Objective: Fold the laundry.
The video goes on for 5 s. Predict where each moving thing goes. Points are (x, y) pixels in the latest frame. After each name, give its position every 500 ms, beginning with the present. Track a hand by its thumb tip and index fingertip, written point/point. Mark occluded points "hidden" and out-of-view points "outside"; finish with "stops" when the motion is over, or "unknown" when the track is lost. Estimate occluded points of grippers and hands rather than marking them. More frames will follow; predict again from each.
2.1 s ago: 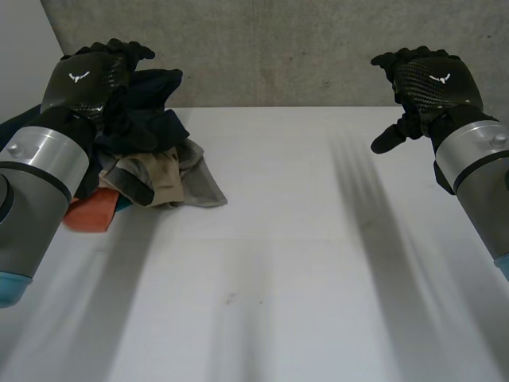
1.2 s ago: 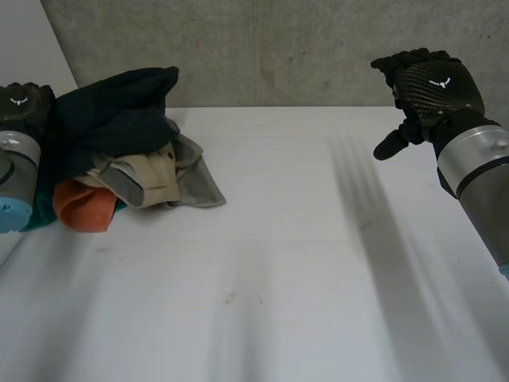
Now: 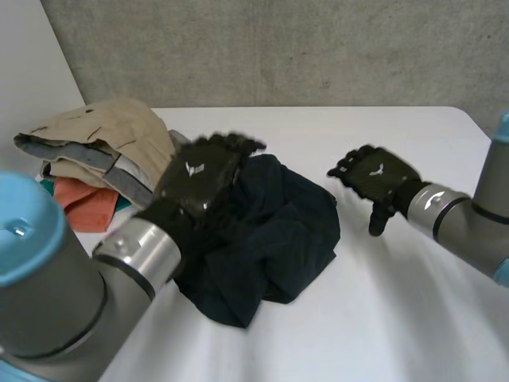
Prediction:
dark navy shorts: (254, 237) (250, 215) (239, 123) (275, 153) (307, 200) (313, 209) (310, 210) (302, 225) (299, 231) (301, 233) (302, 220)
left robot hand: (235, 231)/(265, 146) (241, 243)/(253, 189) (179, 68)/(195, 32) (199, 64)/(208, 35) (215, 134)/(220, 78) (225, 196)/(235, 150) (228, 240)/(244, 208) (207, 233)/(224, 196) (205, 251)/(224, 206) (221, 298)/(243, 247) (211, 227)/(223, 191)
right robot hand: (375, 233)/(328, 174) (362, 198)/(325, 152) (388, 86)/(375, 64) (401, 91)/(387, 67) (391, 176)/(366, 123) (399, 229)/(372, 185) (407, 258)/(382, 229) (395, 241)/(373, 213) (392, 235)/(372, 207) (393, 239)/(373, 212) (407, 216)/(387, 189)

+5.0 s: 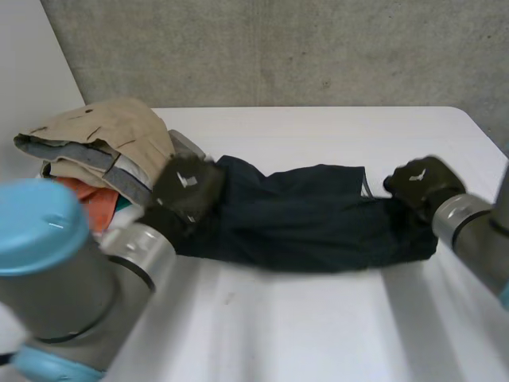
dark navy shorts: (302, 220) (298, 203) (306, 52) (306, 147) (306, 241) (306, 264) (304, 264) (298, 263) (296, 261) (298, 235) (304, 201)
left robot hand: (211, 227)/(223, 191) (191, 163)/(207, 143) outside (196, 176)/(215, 149) (221, 284)/(246, 252) (219, 268)/(244, 232) (207, 242)/(230, 203) (197, 234)/(212, 197) (203, 269)/(221, 231) (219, 243)/(237, 209) (225, 154)/(237, 122)
right robot hand: (407, 216)/(387, 189) (445, 163)/(422, 131) outside (408, 165)/(389, 136) (411, 278)/(388, 250) (418, 295)/(395, 269) (415, 294)/(391, 267) (415, 293)/(390, 267) (414, 285)/(390, 258) (399, 230)/(379, 204) (378, 166)/(361, 137)

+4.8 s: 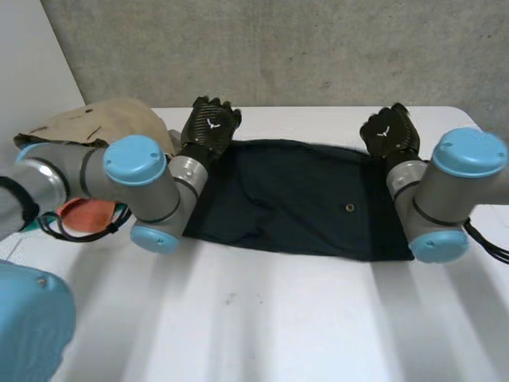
dark navy shorts: (301, 199) (309, 205) (317, 211) (324, 215) (329, 216) (333, 216) (334, 216) (339, 216) (296, 212) (281, 225) (281, 224)
left robot hand: (227, 147)/(237, 123) (221, 165)/(236, 120) (216, 183)/(235, 117) (214, 195)/(234, 117) (215, 200)/(236, 120) (217, 204)/(237, 123) (216, 211)/(236, 129) (216, 215)/(236, 132) (202, 202)/(219, 120) (202, 170)/(215, 87) (260, 238)/(279, 170)
right robot hand: (379, 161)/(363, 135) (377, 174)/(356, 138) (376, 187)/(349, 141) (388, 197)/(359, 146) (421, 201)/(394, 154) (453, 206)/(430, 162) (439, 246)/(419, 192) (449, 244)/(432, 207) (282, 257)/(266, 233) (278, 240)/(233, 171) (326, 232)/(307, 169)

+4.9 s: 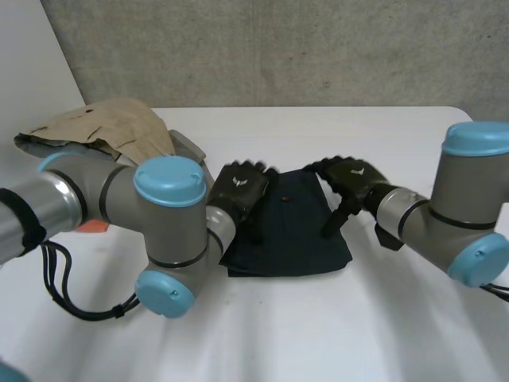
dark navy shorts: (281, 225) (283, 220) (286, 214) (288, 208) (396, 179) (462, 161) stops
khaki shorts: (105, 151) (105, 151) (105, 151) (105, 151) (105, 151) (108, 152) (116, 154) (123, 155) (266, 231) (262, 227) (262, 227)
left robot hand: (258, 239)/(275, 173) (265, 233)/(296, 161) (272, 228)/(318, 149) (278, 223)/(339, 137) (284, 219)/(347, 131) (263, 204)/(319, 125) (201, 174)/(234, 118) (140, 143)/(150, 111) (342, 197)/(362, 153) (202, 144)/(224, 71) (171, 200)/(202, 143)
right robot hand: (325, 234)/(305, 169) (330, 225)/(314, 170) (335, 216)/(324, 172) (340, 207)/(334, 174) outside outside outside (422, 220)/(383, 158) (435, 202)/(409, 128) (386, 236)/(352, 155) (276, 271)/(231, 215)

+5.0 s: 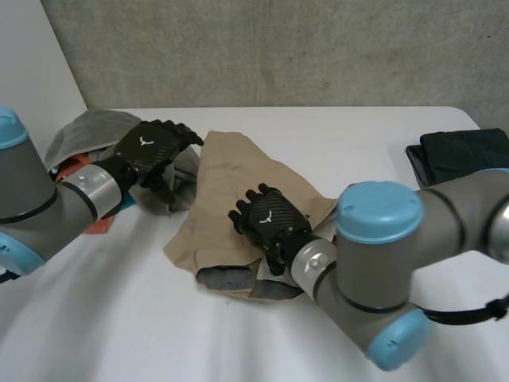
khaki shorts: (262, 227) (272, 211) (282, 196) (290, 173) (287, 144) (277, 201) (286, 224) (285, 224) (282, 227) (280, 230) (284, 224)
left robot hand: (171, 200)/(202, 143) (169, 158)/(192, 113) (166, 116)/(182, 82) (165, 82)/(174, 57) outside (153, 46)/(157, 12) (203, 128)/(213, 43) (244, 324)/(274, 250) (213, 307)/(239, 239) (187, 301)/(209, 241) (177, 308)/(199, 260)
right robot hand: (276, 271)/(231, 215) (312, 203)/(275, 157) (349, 134)/(319, 98) (391, 66)/(367, 41) (437, 23)/(418, 8) (410, 79)/(399, 45) (381, 161)/(367, 91) (388, 283)/(344, 230) (391, 279)/(355, 237) (396, 274)/(368, 240) (416, 249)/(391, 217)

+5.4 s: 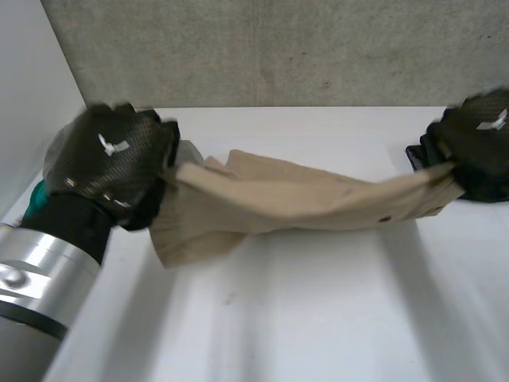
khaki shorts: (290, 199) (317, 193) (306, 68) (302, 199) (297, 272) (294, 279) (294, 277) (293, 275) (293, 275) (292, 271) (290, 259)
left robot hand: (155, 208)/(172, 163) (199, 134)/(213, 107) (188, 48)/(199, 17) (186, 272)/(211, 235) (212, 274)/(248, 228) (229, 211)/(262, 173) (219, 204)/(246, 173) (198, 198)/(224, 158) (194, 223)/(221, 182) (197, 265)/(224, 217) (220, 350)/(245, 281)
right robot hand: (457, 183)/(429, 158) (441, 149)/(417, 119) (433, 46)/(422, 20) (414, 244)/(385, 211) (438, 304)/(401, 266) (429, 306)/(394, 267) (425, 309)/(390, 271) (423, 312)/(388, 273) (423, 308)/(388, 267) (419, 293)/(386, 253) (400, 250)/(377, 216)

